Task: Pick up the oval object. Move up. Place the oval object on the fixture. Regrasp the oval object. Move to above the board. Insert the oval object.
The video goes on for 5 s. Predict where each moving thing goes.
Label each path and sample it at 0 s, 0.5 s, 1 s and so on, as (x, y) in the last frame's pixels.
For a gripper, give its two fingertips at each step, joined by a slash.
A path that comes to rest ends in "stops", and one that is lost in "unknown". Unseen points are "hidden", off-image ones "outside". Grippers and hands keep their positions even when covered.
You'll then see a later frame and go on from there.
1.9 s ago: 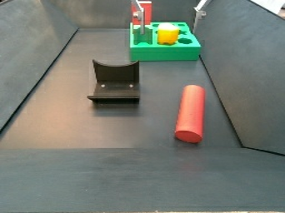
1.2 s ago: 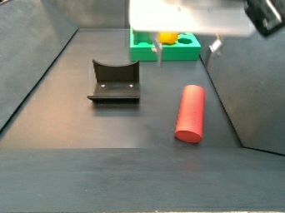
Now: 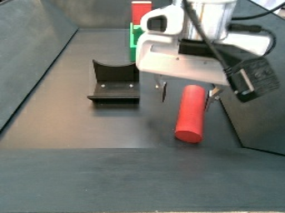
red oval cylinder: (191, 113) (190, 113) (188, 113) (187, 110) (188, 104) (190, 97) (192, 85) (196, 68) (198, 45) (184, 21) (161, 5)
gripper: (165, 100)/(203, 108) (172, 109)/(208, 115) (180, 111)/(196, 114) (180, 110)/(196, 113) (179, 108)/(195, 111) (181, 97)/(198, 100) (183, 85)/(200, 88) (186, 69)/(205, 72) (192, 46)/(213, 49) (169, 20)/(188, 22) (149, 5)/(167, 7)

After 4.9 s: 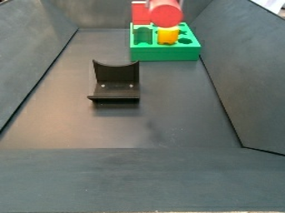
red oval cylinder: (166, 6) (143, 2) (131, 13) (119, 21) (115, 21) (117, 31) (116, 59) (115, 65) stops
gripper: (151, 6)/(170, 8) outside/(153, 2) (123, 16)/(140, 18) (110, 20)/(127, 22) (106, 19)/(123, 19) (108, 33)/(124, 33) (108, 60)/(123, 60) (107, 69)/(121, 69) (98, 65)/(130, 65) (93, 43)/(128, 44) (99, 30)/(136, 31)

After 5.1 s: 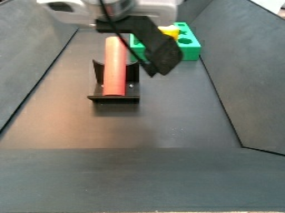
gripper: (103, 30)/(139, 31) (123, 30)/(160, 32) (145, 41)/(177, 46) (148, 40)/(174, 47) (150, 42)/(171, 50) (153, 44)/(165, 50) (156, 46)/(160, 48) (150, 47)/(151, 48) (139, 47)/(137, 48) (130, 47)/(127, 48) (122, 47)/(118, 48)

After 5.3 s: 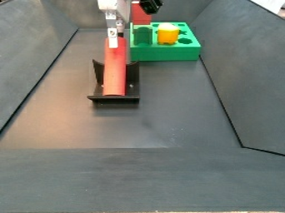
red oval cylinder: (114, 67) (114, 67) (114, 67) (114, 67) (114, 67) (114, 67) (114, 67) (114, 67) (116, 60) (121, 44) (128, 23)
gripper: (119, 47)/(114, 48) (118, 47)/(113, 48) (118, 47)/(113, 48) (118, 47)/(113, 48) (118, 47)/(113, 48) (118, 47)/(113, 48) (118, 47)/(113, 48) (118, 47)/(113, 48) (115, 48)/(112, 48) (124, 28)/(122, 26) (132, 0)/outside

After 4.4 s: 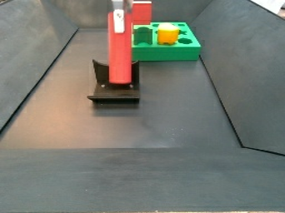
red oval cylinder: (120, 48) (126, 27) (133, 6) (143, 1) (152, 0) hidden hidden hidden hidden hidden hidden
gripper: (122, 32)/(121, 31) (131, 6)/(130, 2) outside outside outside outside outside outside outside outside outside

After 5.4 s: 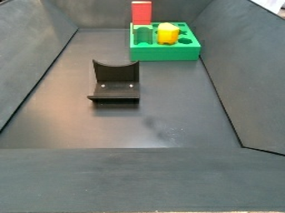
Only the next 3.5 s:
red oval cylinder: hidden (152, 0) (154, 0) (156, 1) (157, 4) (158, 7) (159, 8) (161, 10)

